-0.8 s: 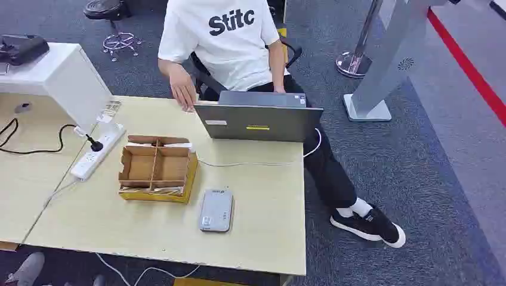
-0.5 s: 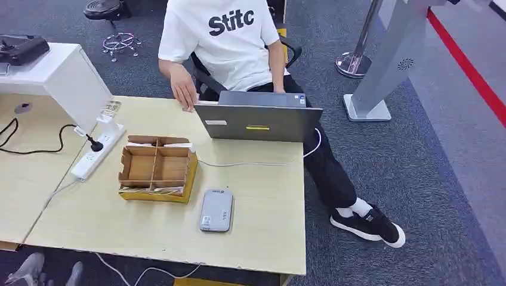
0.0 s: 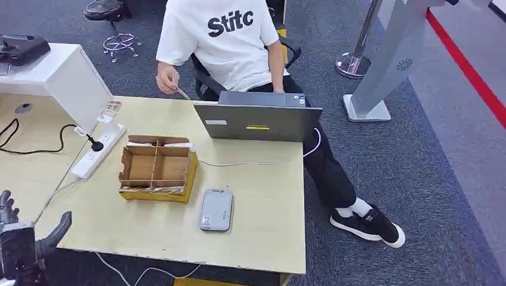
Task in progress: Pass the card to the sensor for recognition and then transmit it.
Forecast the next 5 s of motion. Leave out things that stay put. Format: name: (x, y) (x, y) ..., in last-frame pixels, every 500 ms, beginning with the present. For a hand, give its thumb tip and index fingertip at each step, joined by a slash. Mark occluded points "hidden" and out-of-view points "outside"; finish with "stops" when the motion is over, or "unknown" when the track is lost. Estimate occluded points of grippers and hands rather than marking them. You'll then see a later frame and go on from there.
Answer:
tan printed card: (183, 93) (142, 97) (123, 102) (103, 107) (134, 133) (177, 164) (221, 196) (214, 203) (196, 190) (166, 155) (147, 134)
robot hand: (68, 213)/(8, 192) (100, 169)/(59, 125) (97, 142)/(76, 111) (93, 115)/(92, 98) (128, 135)/(132, 121) (173, 167)/(177, 153) (218, 199)/(223, 185) (210, 207)/(216, 191) (192, 194)/(197, 178) (163, 159)/(164, 144) (144, 143)/(144, 124)
human hand on the left: (176, 85)/(174, 90) (134, 96)/(130, 105) (117, 100)/(114, 111) (101, 103)/(98, 117) (113, 110)/(108, 123) (132, 119)/(124, 129) (151, 128)/(140, 136) (152, 128)/(141, 136) (153, 128)/(141, 135) (151, 129)/(140, 135) (148, 130)/(141, 135)

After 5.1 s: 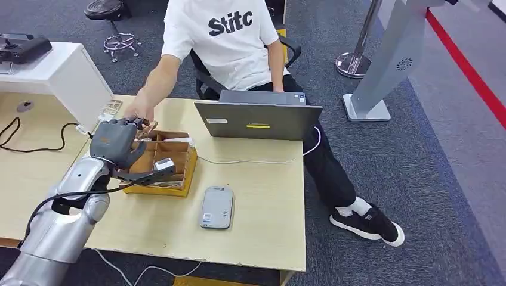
tan printed card: (147, 130) (193, 124) (197, 131) (195, 128) stops
tan printed card: (165, 184) hidden (165, 184) (165, 184) (165, 184) (166, 184) (166, 183) (161, 170) (146, 140) (144, 124) (165, 124)
robot hand: (143, 143)/(145, 122) (157, 163)/(161, 117) (178, 194)/(189, 147) (171, 199)/(179, 154) (166, 201)/(172, 160) (163, 196)/(168, 166) (161, 191)/(164, 172) (155, 174)/(155, 162) (141, 144)/(139, 132) (130, 129)/(128, 118) outside
human hand on the left: (148, 126)/(141, 131) (192, 123)/(192, 130) (197, 127)/(196, 136) (187, 121)/(182, 127) (178, 119)/(170, 123) (171, 123)/(161, 128) (164, 126)/(152, 134) (161, 128)/(146, 136) (148, 123)/(143, 138) (138, 117)/(146, 138) (159, 117)/(164, 133)

